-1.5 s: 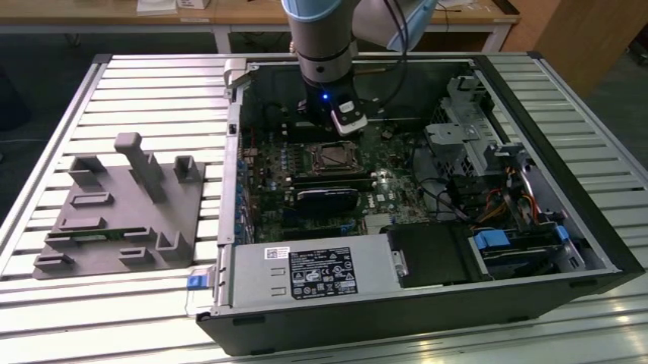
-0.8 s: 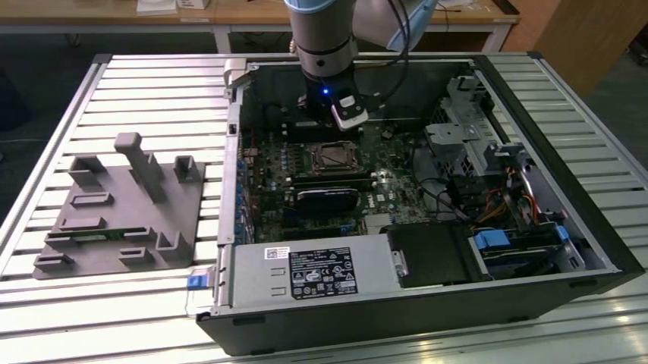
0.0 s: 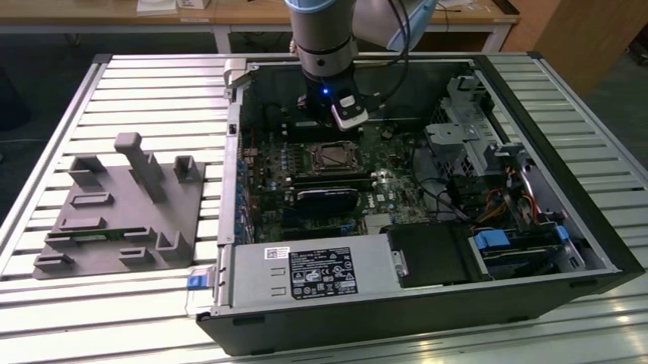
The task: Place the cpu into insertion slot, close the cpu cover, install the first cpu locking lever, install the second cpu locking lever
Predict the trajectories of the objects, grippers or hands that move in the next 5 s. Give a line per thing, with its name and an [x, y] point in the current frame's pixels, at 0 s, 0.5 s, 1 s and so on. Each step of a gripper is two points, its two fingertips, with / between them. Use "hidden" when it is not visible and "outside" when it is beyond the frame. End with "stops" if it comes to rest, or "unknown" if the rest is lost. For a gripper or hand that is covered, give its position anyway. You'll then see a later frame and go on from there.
gripper: [337, 137]/[337, 137] [332, 139]/[332, 139] [329, 141]/[329, 141] [329, 145]/[329, 145] [329, 149]/[329, 149] [329, 153]/[329, 153] [329, 155]/[329, 154] [329, 154]/[329, 154] stops

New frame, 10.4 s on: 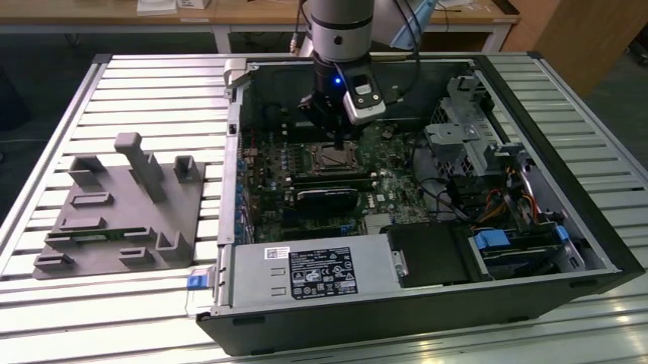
metal CPU locking lever: [318, 139] [318, 140] [319, 141] [319, 143] [319, 146] [319, 148] [318, 151] [317, 153] stops
gripper: [340, 152]/[339, 152] [340, 153]/[339, 153] [340, 155]/[340, 155] [341, 158]/[340, 158] [341, 162]/[341, 162] [341, 165]/[341, 164] [340, 166]/[339, 166] [335, 168]/[335, 168] [331, 171]/[331, 171] [328, 173]/[327, 173] [325, 175]/[325, 175]

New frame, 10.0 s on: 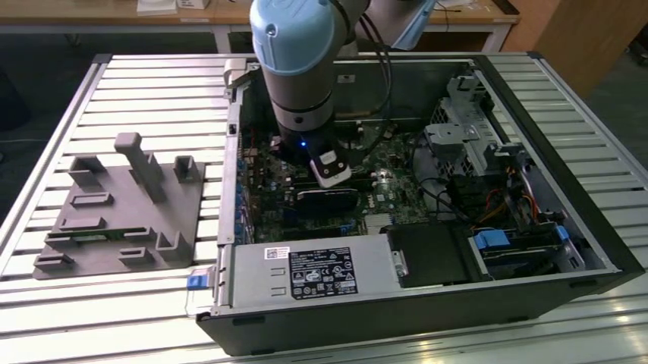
gripper: [315, 177]/[314, 177] [315, 177]/[314, 176] [315, 172]/[314, 172] [315, 168]/[315, 168] [317, 169]/[316, 169] [321, 169]/[321, 169] [327, 169]/[327, 169] [334, 168]/[333, 168] [334, 168]/[334, 168] [334, 166]/[333, 166] [336, 162]/[335, 162]

